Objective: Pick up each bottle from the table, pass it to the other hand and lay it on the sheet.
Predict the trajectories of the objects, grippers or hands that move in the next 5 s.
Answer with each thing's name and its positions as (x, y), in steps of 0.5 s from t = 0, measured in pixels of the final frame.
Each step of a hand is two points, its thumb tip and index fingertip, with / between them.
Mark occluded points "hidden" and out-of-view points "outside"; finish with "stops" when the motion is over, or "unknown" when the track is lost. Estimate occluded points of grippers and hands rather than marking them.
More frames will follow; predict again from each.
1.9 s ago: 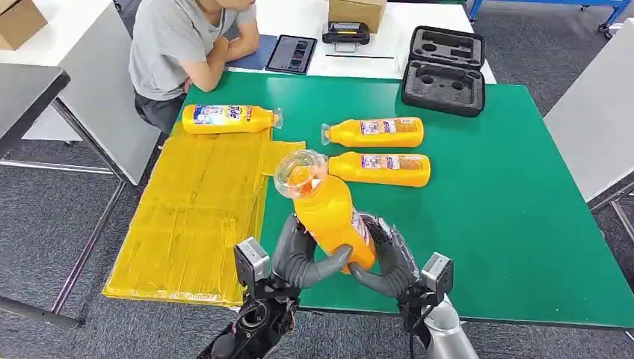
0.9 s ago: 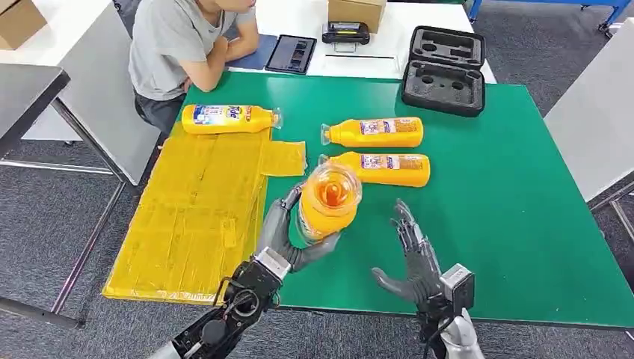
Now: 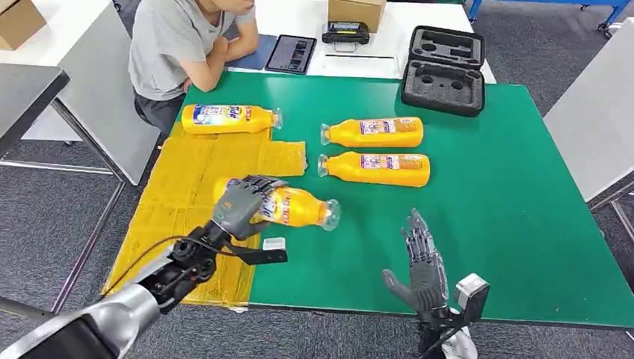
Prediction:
orange detergent bottle: (274, 203) (232, 198) (220, 195) (222, 195) (225, 195) (226, 194) (226, 194) (226, 194) (225, 192) (223, 175) (224, 141)
orange detergent bottle: (375, 169) (375, 169) (375, 169) (375, 169) (375, 169) (375, 169) (375, 169) (374, 184) (370, 223) (367, 255) (367, 257)
left robot hand: (267, 223)/(287, 183) (231, 217)/(250, 183) (220, 214)/(238, 181) (223, 215)/(242, 179) (226, 217)/(247, 177) (232, 221)/(254, 176) (242, 229)/(264, 176) (250, 238)/(262, 178) (252, 249)/(241, 183) (254, 259)/(225, 189) (253, 259)/(227, 191)
right robot hand: (385, 272)/(403, 230) (376, 277)/(395, 236) (371, 280)/(389, 242) (372, 278)/(390, 241) (372, 276)/(391, 240) (373, 275)/(392, 239) (375, 275)/(393, 240) (376, 275)/(398, 238) (375, 272)/(409, 230) (371, 275)/(416, 226) (375, 295)/(417, 235)
human hand on the left: outside outside outside outside outside outside outside (298, 107)/(298, 120) (293, 164)/(284, 172) (286, 188)/(271, 194) (271, 102)/(266, 114)

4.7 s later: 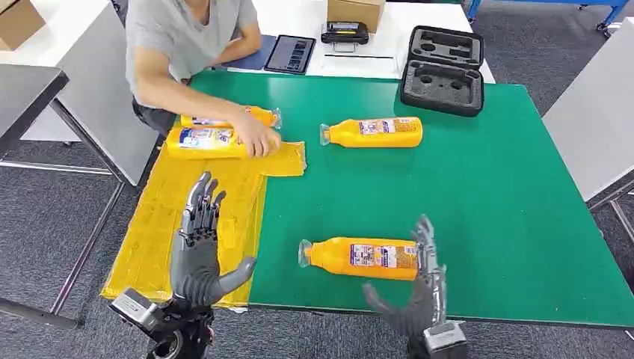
orange detergent bottle: (366, 258) (368, 256) (369, 256) (369, 256) (369, 256) (369, 256) (369, 256) (369, 256) (369, 253) (369, 249) (373, 240)
left robot hand: (254, 260)/(225, 192) (253, 258)/(228, 190) (256, 257)/(233, 187) (262, 254)/(240, 184) (268, 252)/(247, 180) (274, 253)/(253, 181) (279, 255)/(259, 183) (284, 257)/(265, 184) (286, 257)/(265, 184) stops
right robot hand: (366, 286)/(415, 230) (381, 300)/(418, 238) (397, 297)/(425, 233) (413, 281)/(435, 219) (430, 266)/(446, 205) (423, 266)/(435, 206) (411, 271)/(420, 211) (398, 276)/(404, 215) (399, 276)/(400, 216) (401, 275)/(398, 220) (410, 274)/(404, 227)
human hand on the left: (279, 145)/(267, 154) (265, 74)/(265, 88) (253, 43)/(258, 57) (243, 39)/(249, 50) (233, 35)/(240, 42) stops

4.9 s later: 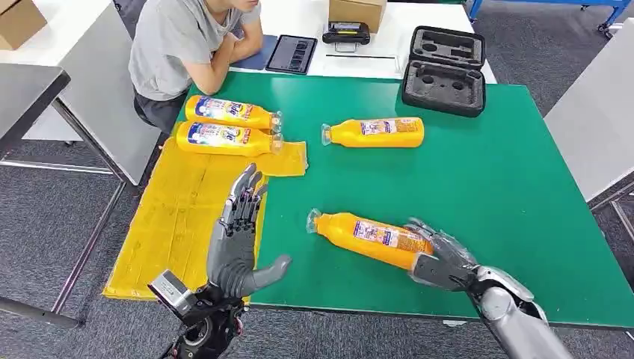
orange detergent bottle: (372, 239) (373, 242) (369, 228) (368, 215) (366, 213) (358, 215) (353, 217) (354, 213) (355, 209) (339, 206) (318, 203)
left robot hand: (289, 259)/(267, 185) (293, 258)/(269, 183) (291, 249)/(261, 178) (295, 241)/(255, 173) (302, 240)/(258, 172) (309, 241)/(264, 171) (311, 242)/(268, 172) (305, 240)/(270, 175) (299, 237)/(272, 177) (300, 238)/(274, 180) (304, 239)/(276, 182)
right robot hand: (410, 274)/(404, 226) (410, 276)/(405, 230) (404, 267)/(405, 219) (399, 261)/(407, 211) (394, 265)/(406, 213) (387, 269)/(401, 215) (384, 270)/(398, 216) (384, 270)/(400, 215) (383, 271)/(402, 213) (373, 269)/(389, 209) (359, 266)/(373, 203)

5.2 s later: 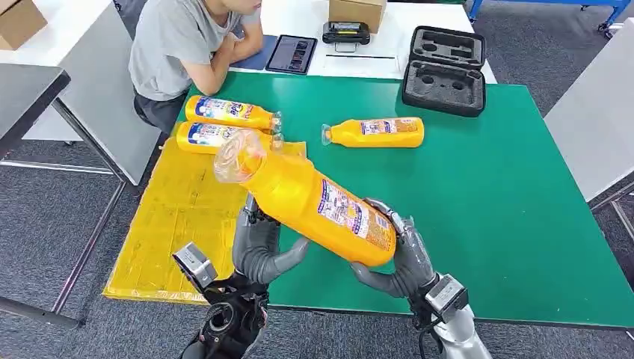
orange detergent bottle: (310, 202) (307, 202) (306, 202) (306, 205) (303, 208) (303, 208) (304, 206) (300, 205) (295, 202) stops
right robot hand: (354, 265)/(367, 200) (351, 263)/(363, 199) (349, 261)/(361, 199) (348, 263)/(359, 203) (346, 267)/(355, 206) (345, 267)/(355, 206) (346, 266)/(355, 205) (342, 264)/(352, 203) (336, 262)/(346, 202) stops
human hand on the left: (231, 35)/(238, 41) (231, 35)/(238, 41) (231, 35)/(238, 41) (231, 35)/(238, 41) (231, 35)/(238, 41) (231, 35)/(238, 41) (231, 35)/(238, 41) (230, 33)/(237, 40) (222, 33)/(229, 43) (200, 62)/(202, 73) (178, 90)/(176, 104)

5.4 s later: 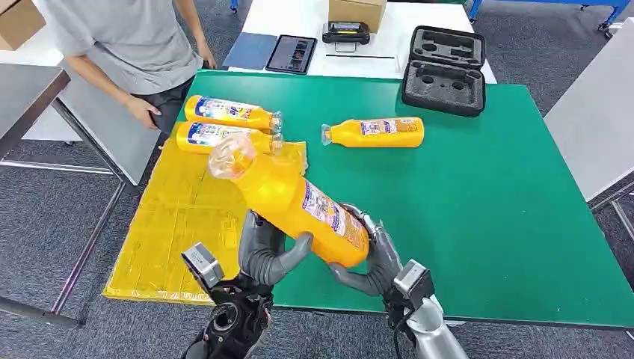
orange detergent bottle: (292, 204) (292, 197) (294, 199) (295, 206) (287, 202) (269, 197) (252, 200) (239, 199) (238, 195) stops
black smartphone: hidden hidden (203, 61) (204, 60) (206, 26) (191, 17) (186, 17) (185, 18) (187, 31) (185, 35) (186, 36)
left robot hand: (309, 235)/(280, 185) (310, 229)/(273, 180) (306, 226)/(285, 174) (296, 230)/(300, 182) (286, 224)/(302, 181) (267, 221)/(291, 180) (252, 223)/(277, 185) (242, 222)/(265, 184) (249, 224)/(270, 183) (279, 238)/(301, 194) (295, 247)/(295, 194)
right robot hand: (331, 265)/(342, 205) (342, 268)/(363, 210) (356, 270)/(382, 216) (370, 272)/(396, 224) (372, 269)/(399, 222) (374, 269)/(401, 224) (374, 270)/(402, 229) (374, 272)/(402, 234) (373, 274)/(402, 237) (379, 274)/(409, 238) (387, 271)/(421, 235)
human hand on the right: (205, 61)/(214, 68) (199, 54)/(206, 59) (197, 54)/(207, 58) (197, 55)/(210, 61) (199, 19)/(205, 36) (196, 10)/(180, 27) (191, 9)/(174, 26) (189, 10)/(174, 27) (194, 25)/(180, 39) stops

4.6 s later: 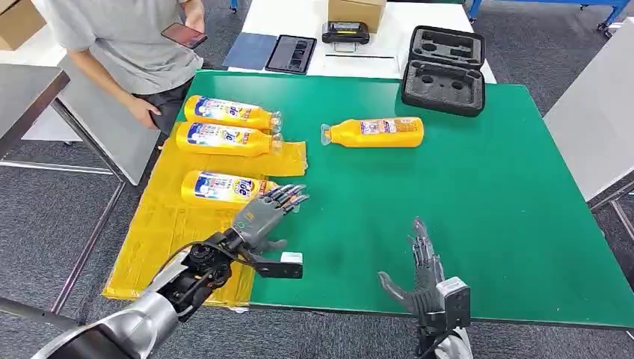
orange detergent bottle: (240, 190) (240, 190) (240, 190) (240, 190) (240, 190) (240, 190) (229, 182) (213, 171) stops
orange detergent bottle: (374, 132) (374, 132) (374, 132) (374, 132) (374, 132) (374, 132) (374, 132) (375, 136) (375, 152) (366, 196) (356, 240)
black smartphone: (184, 36) (187, 37) (189, 38) (191, 36) (191, 41) (212, 67) (226, 84) (227, 84) (230, 80) (238, 61) (246, 42)
left robot hand: (286, 242)/(308, 196) (297, 248)/(292, 193) (308, 254)/(276, 190) (311, 269)/(275, 205) (314, 272)/(284, 205) (311, 267)/(283, 203) (305, 261)/(273, 200) (301, 257)/(266, 199) stops
right robot hand: (380, 274)/(411, 238) (388, 270)/(424, 234) (396, 267)/(437, 230) (386, 288)/(409, 240) (414, 283)/(416, 236) (397, 270)/(427, 228) (400, 261)/(448, 222) (408, 263)/(464, 225) (403, 264)/(460, 225) (404, 263)/(463, 223) (404, 263)/(465, 222)
human hand on the left: (160, 113)/(156, 128) (159, 115)/(156, 129) (157, 116)/(157, 130) (160, 112)/(162, 124) (150, 106)/(155, 118) (171, 125)/(172, 138) (203, 156)/(195, 171) (244, 148)/(236, 164) (338, 134)/(335, 153) (296, 93)/(300, 112) (253, 52)/(265, 70)
human hand on the right: (192, 28)/(178, 42) (193, 27)/(181, 43) (194, 27)/(184, 44) (195, 24)/(185, 42) (190, 33)/(184, 47) (209, 58)/(212, 68) (220, 73)/(235, 78) (221, 73)/(236, 78) (223, 70)/(238, 75) (231, 50)/(244, 59) (239, 31)/(249, 43)

